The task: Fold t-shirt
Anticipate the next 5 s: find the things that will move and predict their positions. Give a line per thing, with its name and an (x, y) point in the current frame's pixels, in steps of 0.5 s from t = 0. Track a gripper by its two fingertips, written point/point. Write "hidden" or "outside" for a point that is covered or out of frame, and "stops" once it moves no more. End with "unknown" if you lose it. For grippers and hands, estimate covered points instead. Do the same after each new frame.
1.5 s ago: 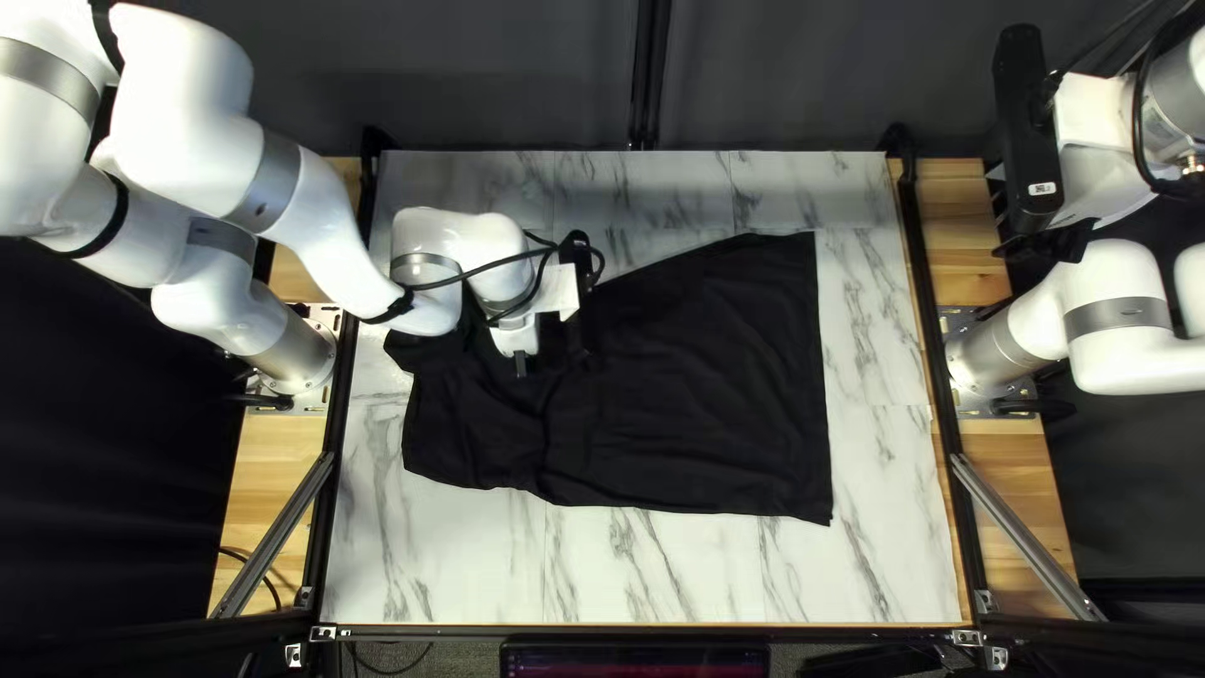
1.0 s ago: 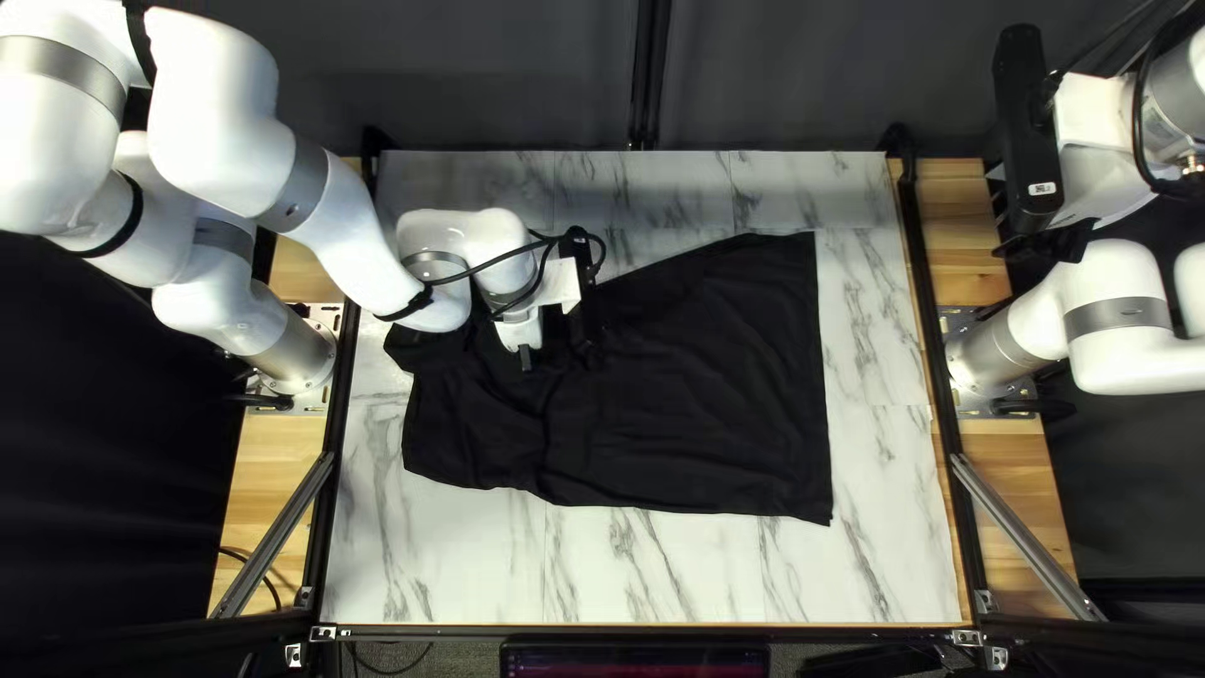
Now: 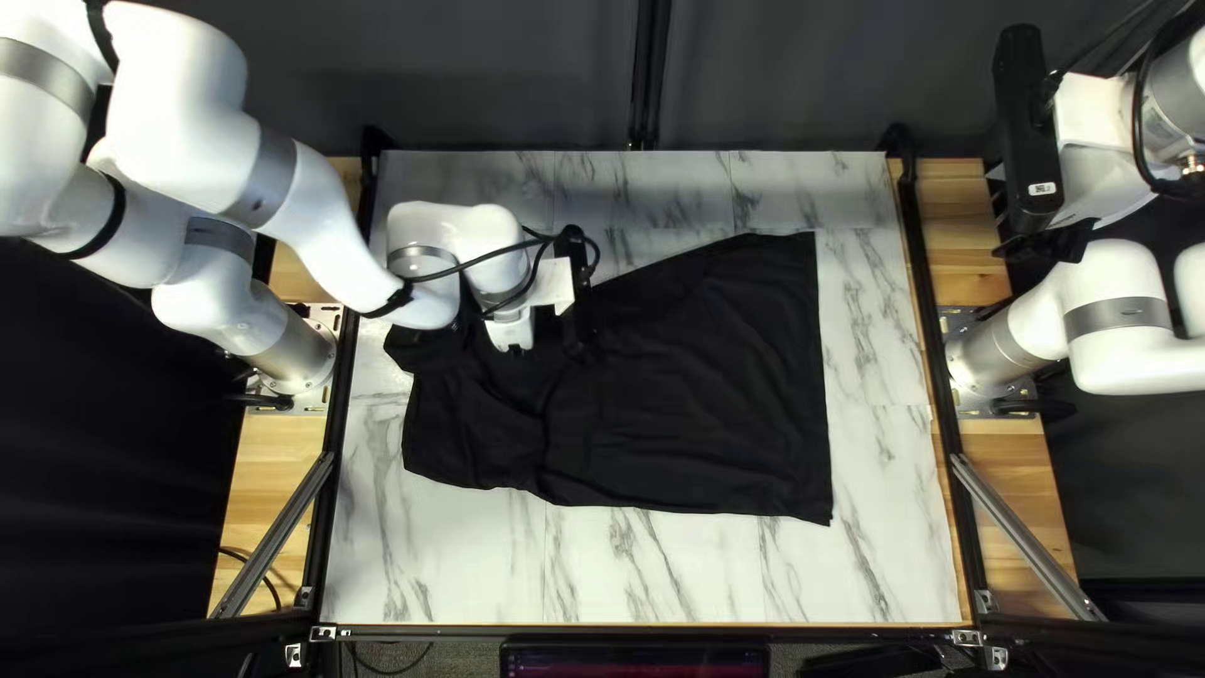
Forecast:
left gripper: (516, 352)/(514, 339) (530, 382)/(531, 355) (544, 411)/(548, 371) (558, 432)/(563, 382) (573, 415)/(572, 368) (585, 395)/(581, 364) (581, 392)/(579, 384) (592, 414)/(590, 402) (597, 443)/(594, 405) (603, 470)/(599, 421) (555, 493)/(555, 443)

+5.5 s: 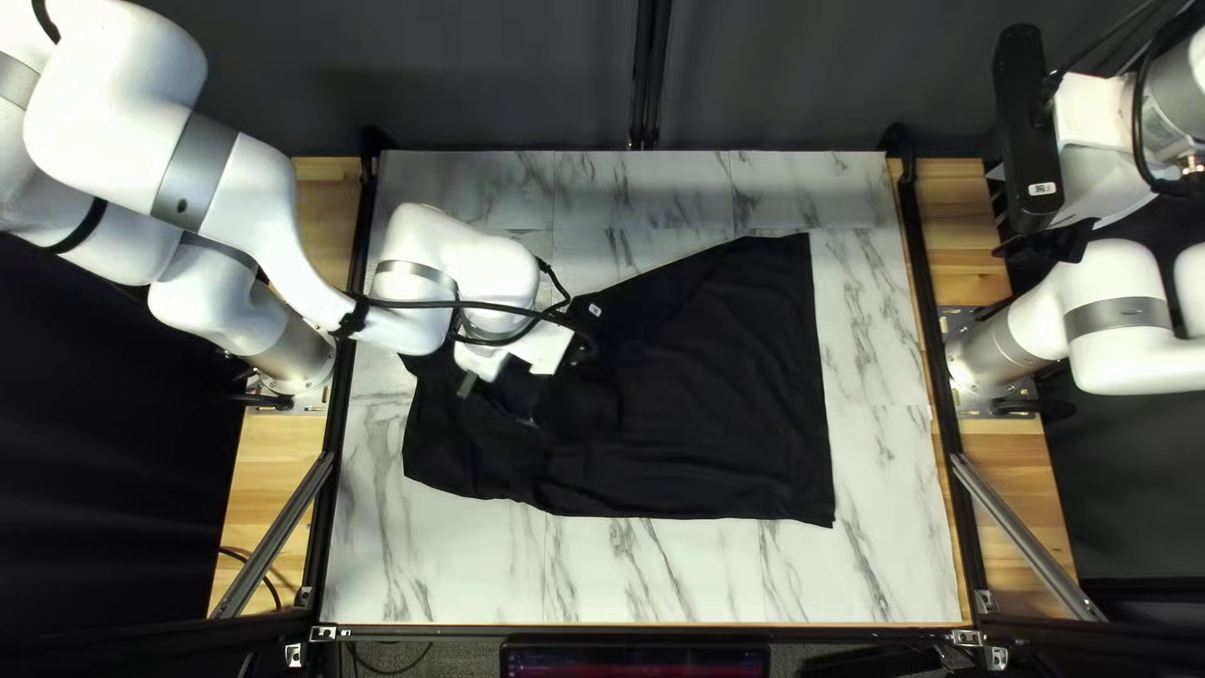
left gripper: (463, 397)/(488, 356) (459, 384)/(486, 344) (463, 332)/(497, 295) (466, 320)/(501, 289) (484, 319)/(504, 301) (484, 309)/(498, 296) (484, 299)/(492, 291) (475, 273)/(481, 267) (464, 251)/(469, 244) (454, 233)/(458, 225) (445, 227)/(453, 211)

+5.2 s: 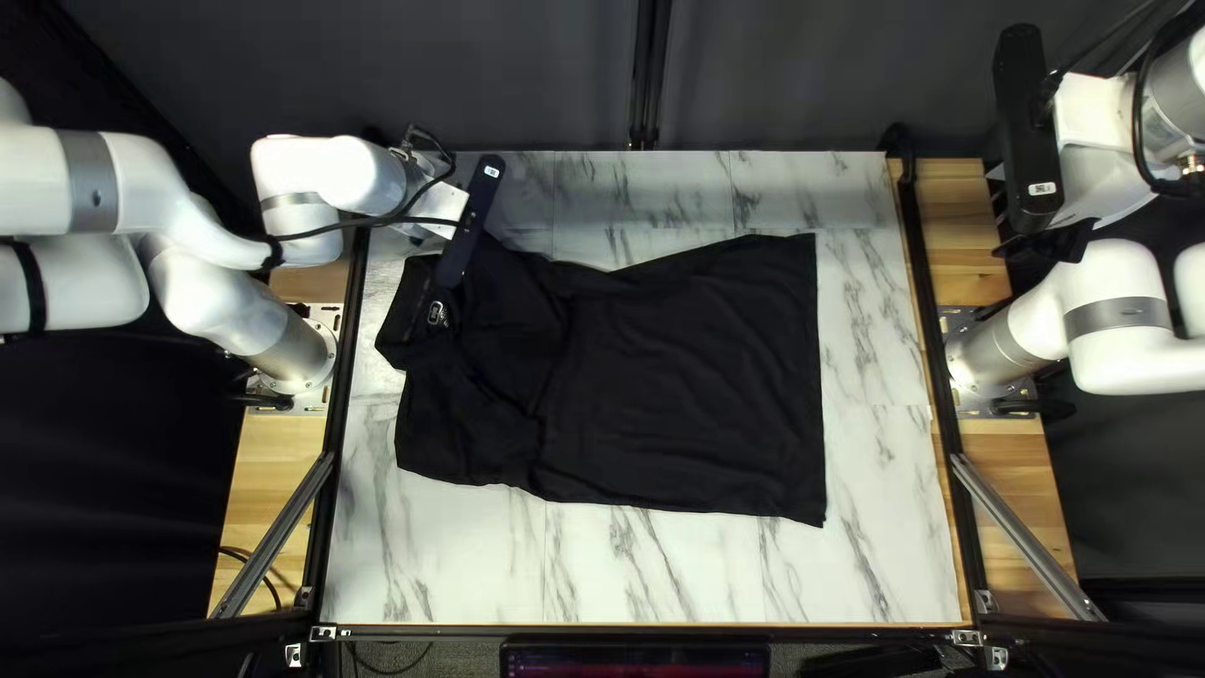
left gripper: (442, 230)/(454, 205) (486, 268)/(506, 222) (559, 298)/(574, 249) (577, 312)/(587, 265) (576, 316)/(582, 277) (572, 290)/(574, 281) (571, 270)/(573, 262) (572, 249)/(574, 242) (572, 229)/(574, 221) (572, 229)/(577, 204) (560, 234)/(568, 191)

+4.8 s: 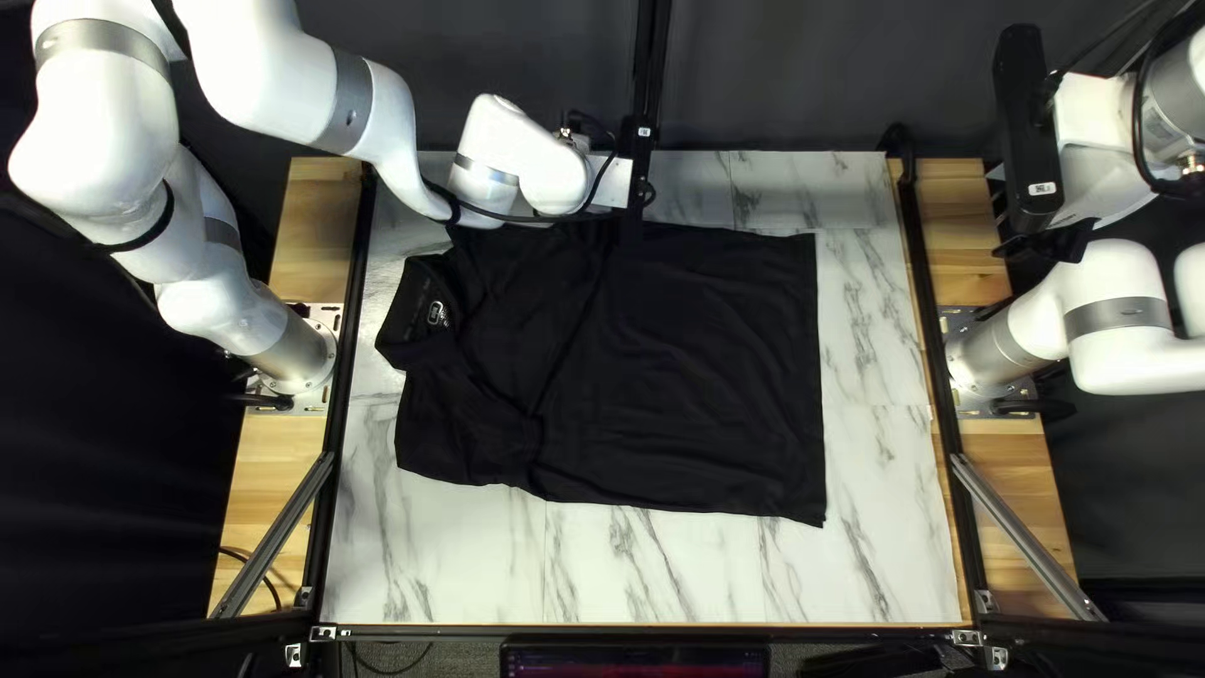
left gripper: (572, 234)/(580, 192) (525, 237)/(533, 190) (455, 271)/(465, 222) (430, 383)/(444, 334) (408, 481)/(425, 432) (399, 489)/(416, 443) (401, 484)/(416, 444) (406, 469)/(410, 462) (400, 475)/(404, 468) (395, 489)/(398, 482) (389, 506)/(393, 498)

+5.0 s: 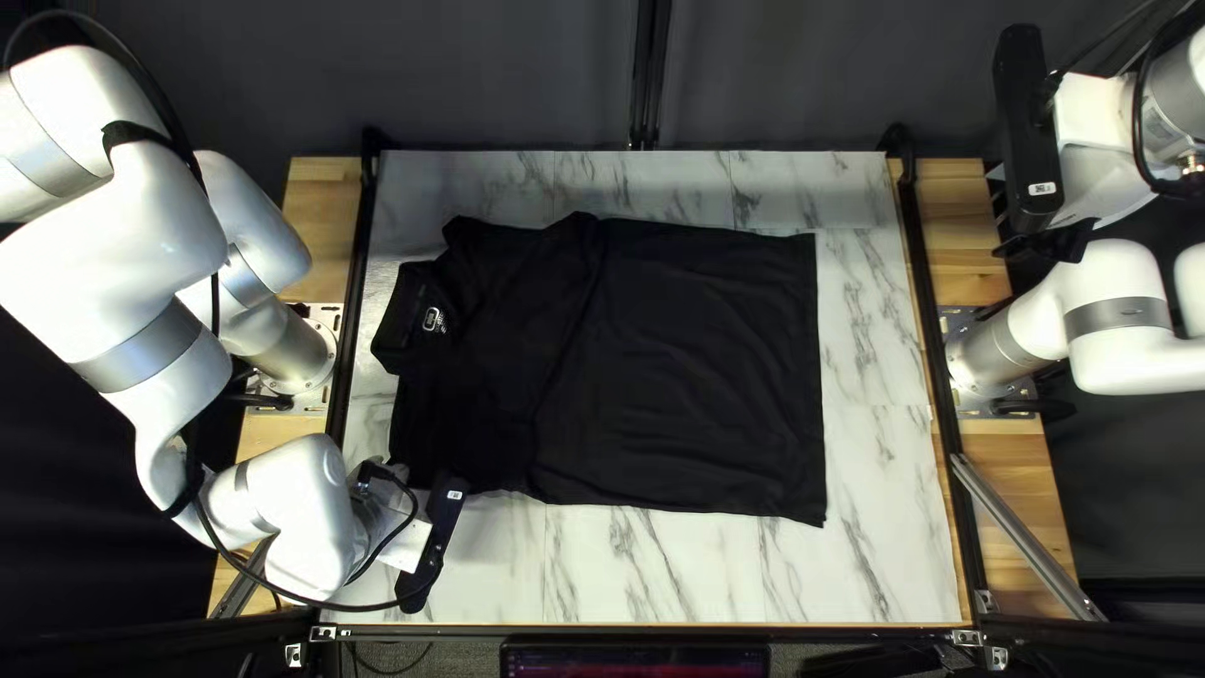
left gripper: (390, 503)/(394, 495) (384, 537)/(390, 523) (390, 554)/(405, 514) (404, 504)/(421, 455) (378, 396)/(401, 340) (353, 288)/(381, 225) (330, 195)/(361, 125) (321, 178)/(349, 103) (312, 160)/(337, 82) stops
right gripper: (994, 252)/(987, 175) (994, 252)/(987, 175) (994, 252)/(987, 175) (994, 252)/(987, 175) (994, 252)/(987, 175) (994, 252)/(987, 175) (994, 252)/(987, 175) (994, 252)/(987, 175) (994, 252)/(987, 175) (917, 265)/(919, 200) (806, 293)/(831, 248)

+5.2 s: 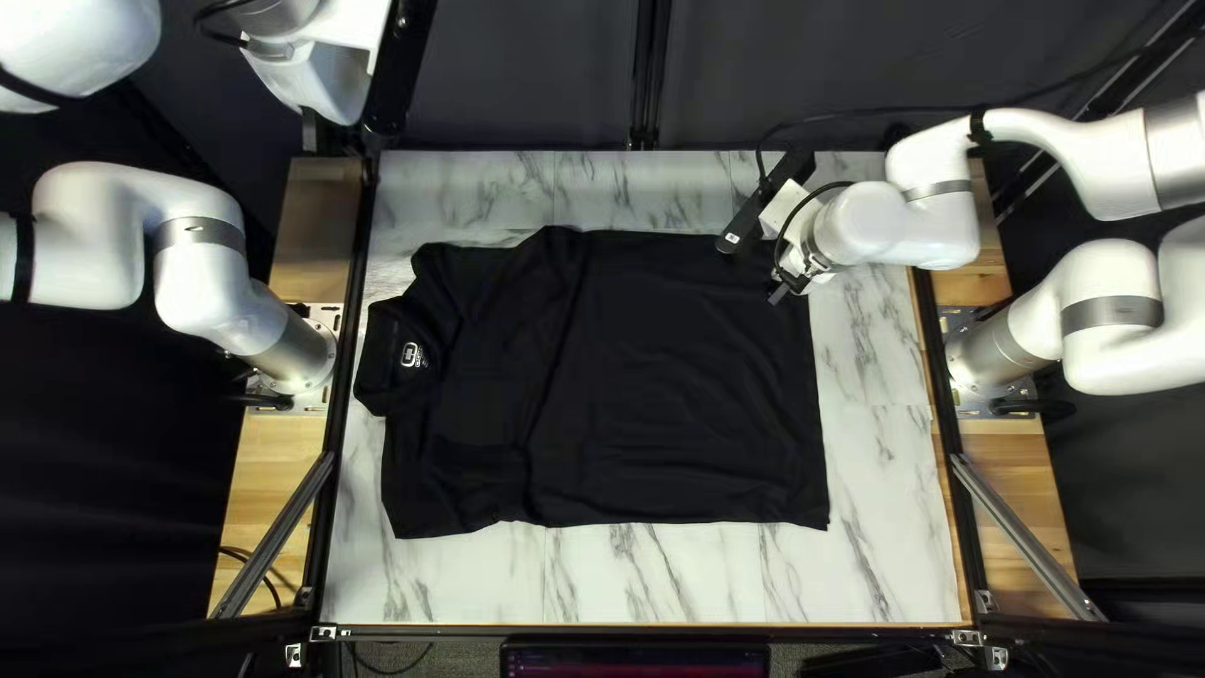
black polo t-shirt: (597, 380) (597, 380) (597, 380) (597, 380) (597, 380) (602, 380) (607, 380) (620, 375) (635, 368) stops
right gripper: (770, 301)/(802, 264) (771, 285)/(801, 248) (778, 262)/(807, 228) (783, 254)/(803, 231) (785, 250)/(793, 243) (802, 244)/(809, 236) (819, 237)/(825, 230) (840, 229)/(845, 221) (849, 229)/(863, 212) (834, 267)/(866, 235) (825, 315)/(862, 281)

